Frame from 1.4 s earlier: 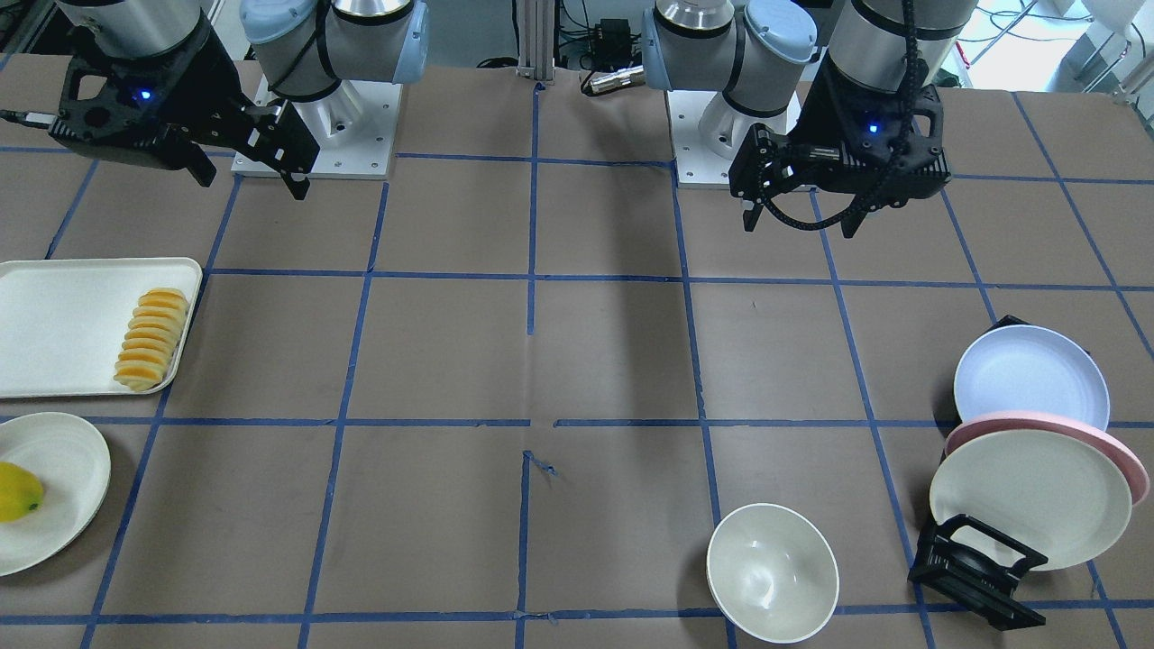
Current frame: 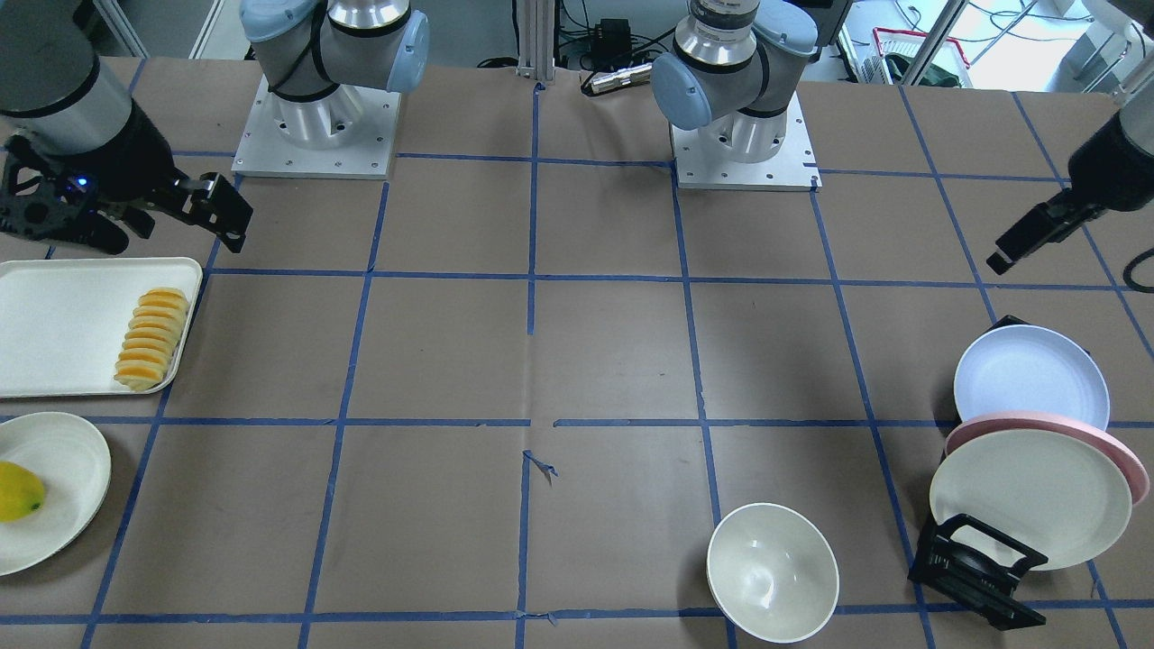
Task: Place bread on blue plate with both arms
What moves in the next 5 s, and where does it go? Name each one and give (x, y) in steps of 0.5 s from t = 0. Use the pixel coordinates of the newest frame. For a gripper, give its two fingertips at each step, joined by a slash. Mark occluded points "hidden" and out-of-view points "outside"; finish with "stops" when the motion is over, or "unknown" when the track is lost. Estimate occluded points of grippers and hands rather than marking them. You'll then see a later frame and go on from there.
ridged yellow bread: (152, 337) (152, 337) (152, 337) (152, 337) (152, 337) (152, 337) (151, 337) (149, 337) (147, 333) (142, 317) (138, 302)
robot's left gripper: (1046, 238)/(991, 267) (1097, 269)/(1057, 306) (1107, 315)/(1072, 351) (1089, 335)/(1062, 362) (1073, 345)/(1060, 358) (1067, 353)/(1067, 353) (1080, 346)/(1080, 346) (1086, 318)/(1086, 318) (1081, 345)/(1077, 348) (1069, 354)/(1057, 365) (1068, 356)/(1068, 356)
robot's right gripper: (241, 245)/(157, 232) (187, 292)/(106, 281) (166, 330)/(92, 326) (167, 344)/(98, 343) (170, 352)/(103, 352) (172, 353)/(110, 352) (174, 350)/(125, 350) (159, 348)/(144, 348) (141, 345)/(133, 344) (112, 323)/(105, 323) (130, 314)/(122, 313)

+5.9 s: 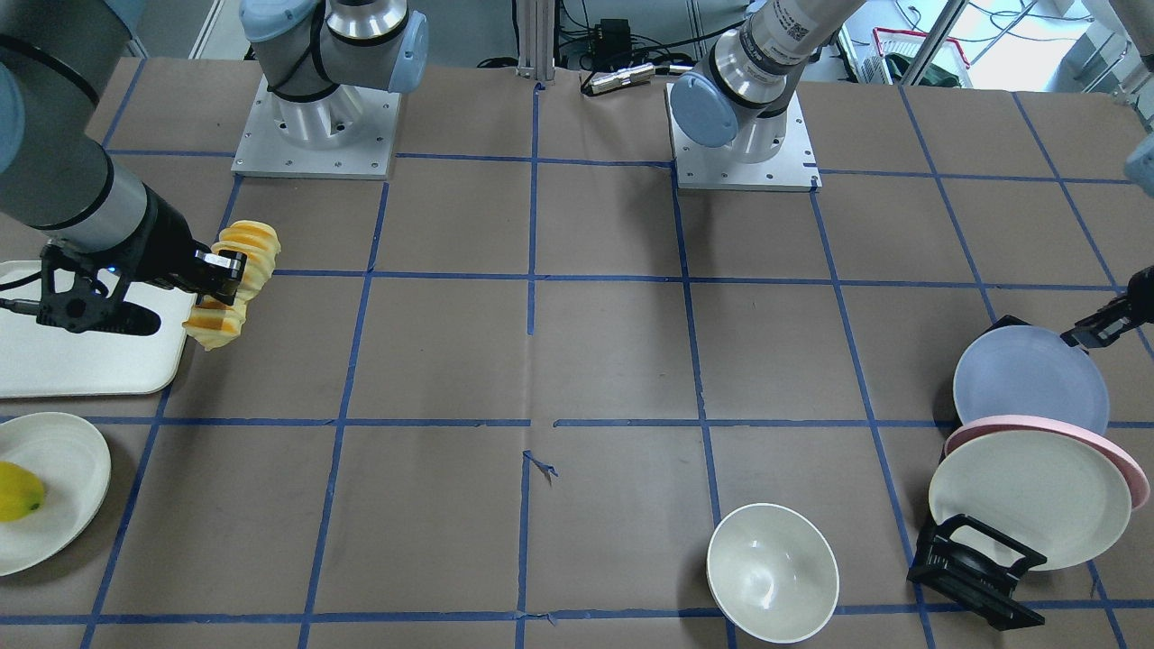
ridged yellow bread: (233, 283) (242, 275) (252, 266) (260, 260) (262, 260) (263, 260) (263, 260) (263, 260) (277, 270) (307, 287) (390, 325)
blue plate: (1031, 382) (1031, 383) (1030, 384) (1031, 382) (1035, 372) (1006, 363) (906, 354) (805, 346) (664, 374) (543, 404) (534, 416)
robot's left gripper: (1076, 333)/(1067, 341) (1069, 342)/(1060, 350) (1069, 345)/(1061, 353) (1062, 349)/(1057, 354) (1068, 347)/(1068, 347) (1089, 314)/(1089, 314) (1034, 245)/(1034, 245) (882, 299)/(882, 299) (701, 360)/(701, 360) (602, 372)/(602, 372) (640, 393)/(613, 398)
robot's right gripper: (232, 297)/(224, 297) (255, 294)/(246, 293) (261, 275)/(252, 274) (263, 272)/(255, 271) (265, 273)/(257, 272) (265, 272)/(256, 272) (265, 272)/(256, 271) (264, 272)/(256, 271) (265, 274)/(257, 274) (307, 297)/(299, 297) (388, 331)/(380, 331)

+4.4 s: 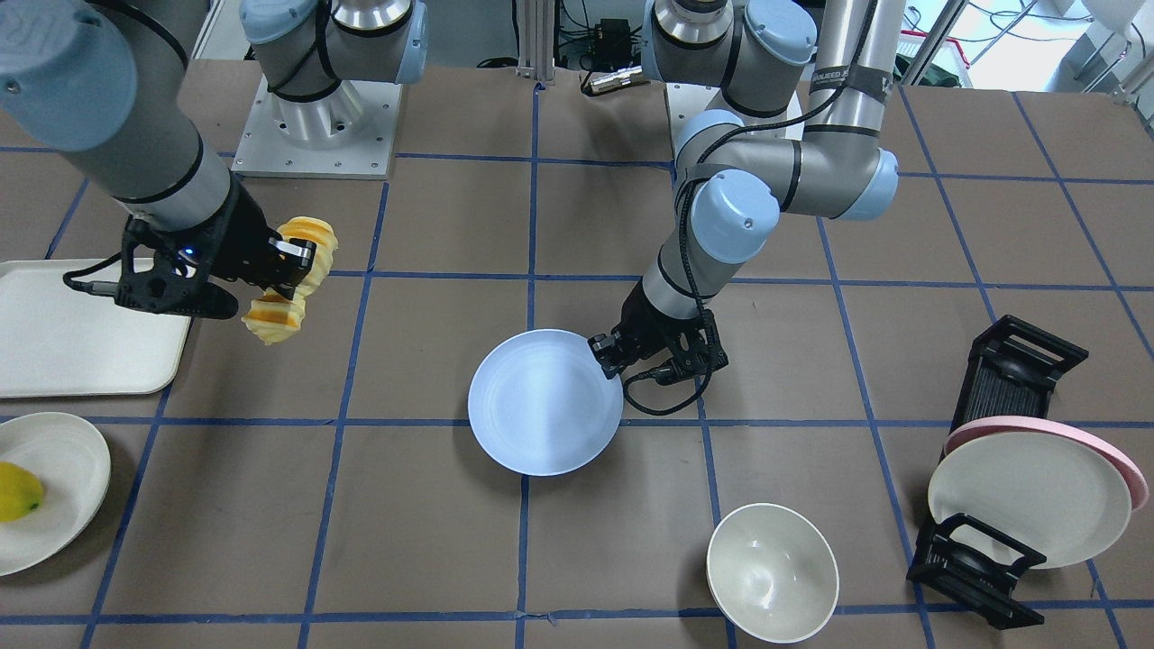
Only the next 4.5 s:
ridged yellow bread: (290, 279) (374, 317) (446, 349) (511, 376) (530, 385) stops
robot's left gripper: (611, 371)/(611, 371) (617, 391)/(604, 395) (732, 361)/(659, 362) (848, 272)/(761, 261) (852, 234)/(762, 223) (852, 238)/(761, 227) (847, 236)/(757, 227) (847, 237)/(757, 228) (851, 233)/(760, 223) (847, 227)/(756, 215)
robot's right gripper: (292, 291)/(284, 291) (372, 322)/(363, 322) (456, 362)/(448, 362) (526, 391)/(519, 390) (540, 390)/(534, 390) (553, 388)/(520, 387) (563, 384)/(495, 387) (452, 371)/(373, 370) (349, 274)/(265, 265) (321, 204)/(234, 196)

